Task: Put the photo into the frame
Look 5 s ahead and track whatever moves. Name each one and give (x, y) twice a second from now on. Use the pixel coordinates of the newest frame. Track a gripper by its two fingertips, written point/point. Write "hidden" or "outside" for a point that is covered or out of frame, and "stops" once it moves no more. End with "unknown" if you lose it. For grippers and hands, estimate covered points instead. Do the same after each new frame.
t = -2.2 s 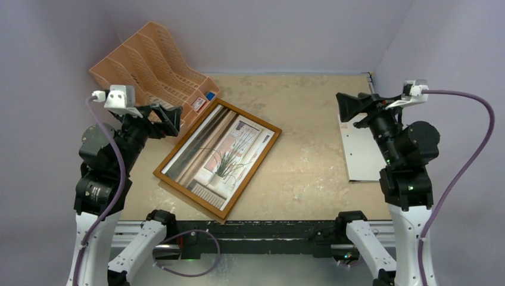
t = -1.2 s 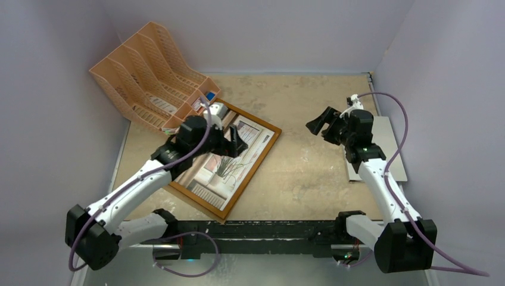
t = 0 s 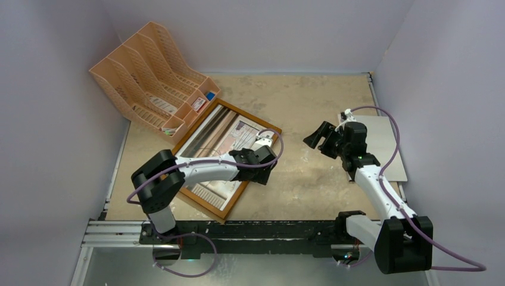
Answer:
wooden picture frame: (219, 156) (224, 157) (225, 153) (227, 147) (224, 133) (240, 130) (262, 127) (274, 123) (284, 115) (297, 122) (310, 129)
plant photo print: (219, 156) (224, 157) (227, 158) stops
clear glazing sheet: (219, 156) (224, 157) (227, 158) stops
robot's left gripper: (246, 171)/(263, 177) (253, 175)/(259, 178) (256, 172)/(261, 174) (257, 158)/(263, 160) (256, 143)/(262, 145) (267, 140)/(272, 142) (283, 134)/(288, 136) (287, 134)/(292, 135) (265, 123)/(285, 127) (238, 123)/(262, 126) (224, 145)/(248, 146)
robot's right gripper: (305, 139)/(318, 146) (306, 138)/(318, 144) (306, 138)/(318, 144) (296, 138)/(308, 144) (287, 133)/(293, 136) (286, 126)/(288, 126) (289, 113)/(287, 113) (287, 106)/(287, 106) (289, 89)/(290, 91) (303, 89)/(306, 91) (293, 104)/(296, 106)

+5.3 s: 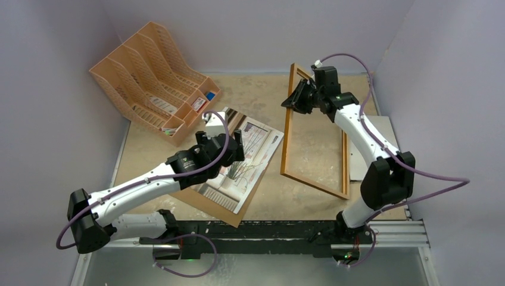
wooden picture frame: (317, 134) (307, 136) (305, 141) (303, 148) stops
brown backing board: (224, 167) (224, 167) (224, 167) (224, 167) (224, 167) (224, 167) (224, 167) (223, 167) (218, 163) stops
robot's left gripper: (216, 146)/(241, 145) (213, 148)/(237, 147) (210, 157)/(233, 156) (209, 163)/(231, 160) (205, 168)/(227, 163) (200, 168)/(222, 160) (192, 174)/(215, 165) (189, 162)/(212, 154) (184, 171)/(206, 162) stops
robot's right gripper: (283, 105)/(286, 106) (268, 112)/(271, 114) (264, 123)/(268, 124) (261, 131)/(267, 133) (261, 134)/(272, 138) (250, 162)/(260, 165) (240, 180)/(253, 184) (239, 186)/(256, 190) (231, 184)/(247, 189) (235, 168)/(251, 173) (237, 139)/(253, 140)

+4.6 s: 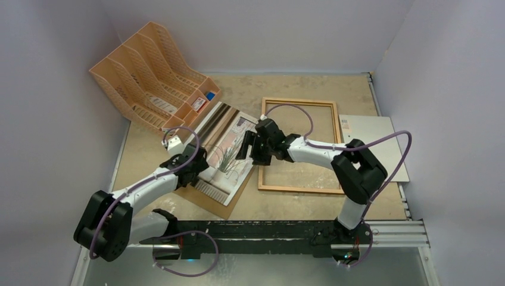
plant photo print: (223, 152) (223, 152) (223, 152) (223, 152) (223, 152) (223, 152) (220, 155) (218, 156) (217, 157) (213, 161) (212, 161)
brown backing board: (216, 160) (216, 160) (216, 160) (216, 160) (216, 160) (216, 161) (213, 163) (212, 164) (211, 165) (208, 168) (208, 168)
clear glazing sheet: (223, 152) (223, 152) (223, 152) (223, 152) (223, 152) (223, 152) (220, 155) (218, 156) (217, 157) (213, 161) (212, 161)
robot's left gripper: (180, 177)/(200, 164) (189, 165)/(208, 155) (210, 154)/(226, 147) (223, 152)/(235, 147) (222, 155)/(233, 151) (221, 155)/(231, 151) (217, 158)/(227, 154) (214, 160)/(224, 156) stops
robot's right gripper: (237, 158)/(252, 163) (239, 124)/(254, 123) (238, 107)/(250, 102) (240, 106)/(252, 100) (239, 108)/(250, 102) (237, 110)/(246, 105) (238, 114)/(245, 109) (239, 115)/(246, 111) (242, 115)/(248, 112) (239, 118)/(244, 115) (233, 117)/(240, 113)

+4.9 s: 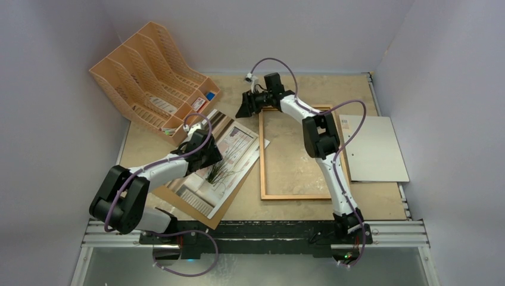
wooden picture frame: (303, 152) (303, 152) (303, 152) (303, 152) (303, 152) (304, 160) stops
plant photo print: (212, 161) (212, 161) (212, 161) (212, 161) (212, 161) (208, 168) (207, 171) (206, 171) (205, 175) stops
clear glazing sheet: (212, 161) (212, 161) (212, 161) (212, 161) (212, 161) (209, 166) (207, 169) stops
robot's right gripper: (235, 117)/(241, 114) (230, 117)/(237, 113) (235, 118)/(240, 114) (233, 119)/(239, 114) (232, 119)/(238, 114) (235, 122)/(238, 120) (235, 126)/(238, 125) (233, 126)/(235, 125) (228, 126)/(231, 125) stops

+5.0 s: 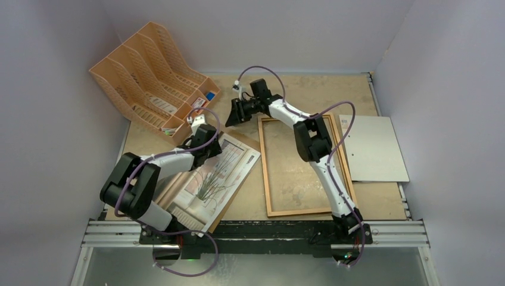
clear glazing sheet: (206, 171) (206, 171) (206, 170) (206, 168) (206, 168) (206, 168) (207, 167) (207, 165) (204, 161) (208, 158) (223, 154)
robot's left gripper: (210, 152)/(218, 149) (211, 151)/(219, 148) (212, 150)/(220, 147) (213, 150)/(220, 147) (213, 150)/(220, 147) (213, 150)/(220, 147) (207, 158)/(216, 155) (194, 131)/(214, 125) (187, 119)/(209, 115) (183, 120)/(205, 115) (192, 136)/(212, 131)
robot's right gripper: (225, 127)/(229, 126) (222, 127)/(229, 125) (225, 127)/(228, 126) (225, 126)/(228, 125) (225, 127)/(228, 125) (227, 127)/(228, 126) (227, 125)/(227, 125) (226, 121)/(226, 121) (220, 114)/(220, 114) (219, 109)/(219, 109) (235, 97)/(235, 97)

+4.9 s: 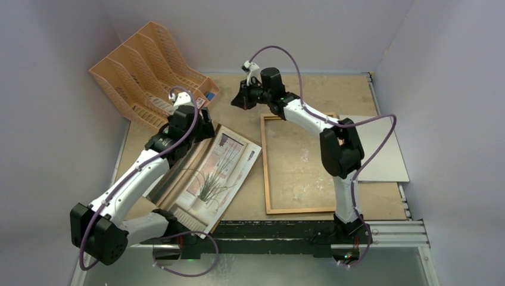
clear glazing sheet: (218, 156) (244, 147) (270, 147) (291, 156) (299, 159) (302, 160) stops
robot's left gripper: (190, 132)/(211, 127) (194, 147)/(214, 142) (209, 102)/(230, 100) (243, 94)/(260, 99) (260, 91)/(268, 101) (265, 102)/(268, 110) (265, 109)/(265, 111) (264, 106)/(265, 115) (273, 91)/(272, 98) (275, 96)/(270, 102) (272, 102)/(272, 102)
robot's right gripper: (232, 102)/(232, 102) (251, 85)/(251, 85) (273, 84)/(273, 84) (288, 98)/(288, 98) (291, 106)/(291, 106) (293, 105)/(293, 105) (293, 106)/(293, 106) (291, 108)/(291, 108) (287, 107)/(287, 107) stops

